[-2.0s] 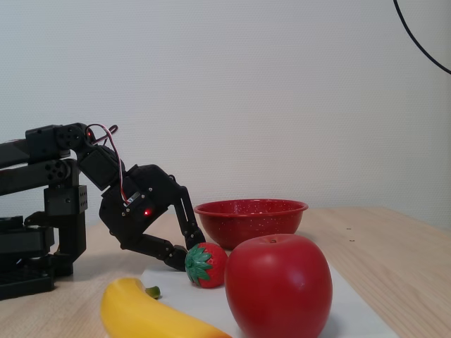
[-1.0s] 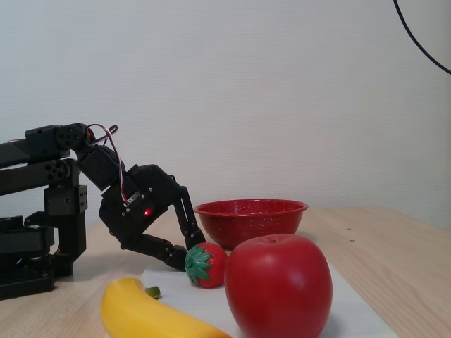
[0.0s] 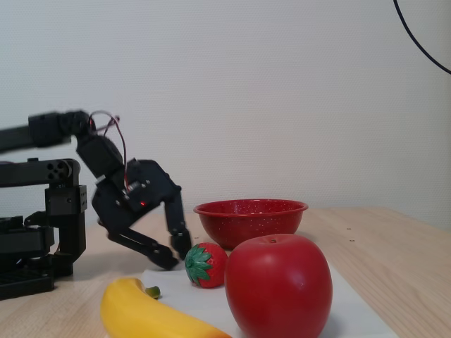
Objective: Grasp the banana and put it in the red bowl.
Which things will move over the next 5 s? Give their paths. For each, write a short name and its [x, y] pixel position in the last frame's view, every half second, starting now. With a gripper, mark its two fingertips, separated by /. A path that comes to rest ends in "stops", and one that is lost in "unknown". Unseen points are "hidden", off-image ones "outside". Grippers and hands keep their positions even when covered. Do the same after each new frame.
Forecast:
yellow banana: [154, 318] [154, 318] [154, 318] [154, 318] [154, 318] [154, 318] [151, 315] [148, 310] [144, 285] [152, 186] [203, 119]
black robot gripper: [175, 267]/[186, 258] [137, 224]/[151, 220] [130, 197]/[148, 194] [84, 218]/[120, 214] [33, 268]/[136, 256] [38, 300]/[162, 288] [54, 311]/[169, 298] [70, 310]/[163, 296] [80, 293]/[159, 278] [85, 217]/[163, 201] [148, 162]/[203, 149]

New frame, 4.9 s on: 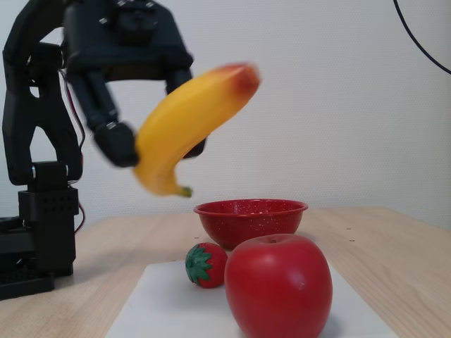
yellow banana: [189, 121] [259, 113] [263, 81] [243, 126] [248, 160] [251, 189] [249, 201] [241, 200] [244, 201] stops
black robot gripper: [131, 165]/[192, 155] [215, 149]/[247, 124] [234, 116]/[256, 89] [209, 148]/[235, 132] [212, 179]/[239, 164] [213, 197]/[241, 182] [212, 184]/[237, 171] [216, 150]/[229, 144] [229, 175]/[239, 167] [242, 199]/[249, 189] [237, 214]/[243, 203]

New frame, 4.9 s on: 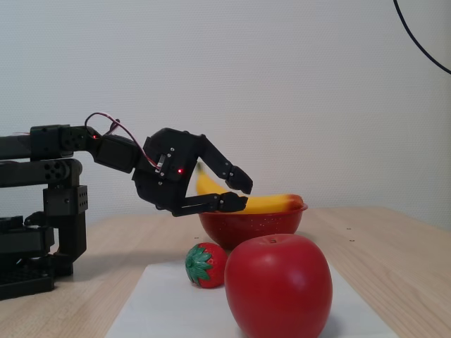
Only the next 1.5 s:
black robot gripper: [247, 203]/[251, 192] [200, 258]/[210, 246] [188, 269]/[201, 257] [187, 269]/[200, 257]

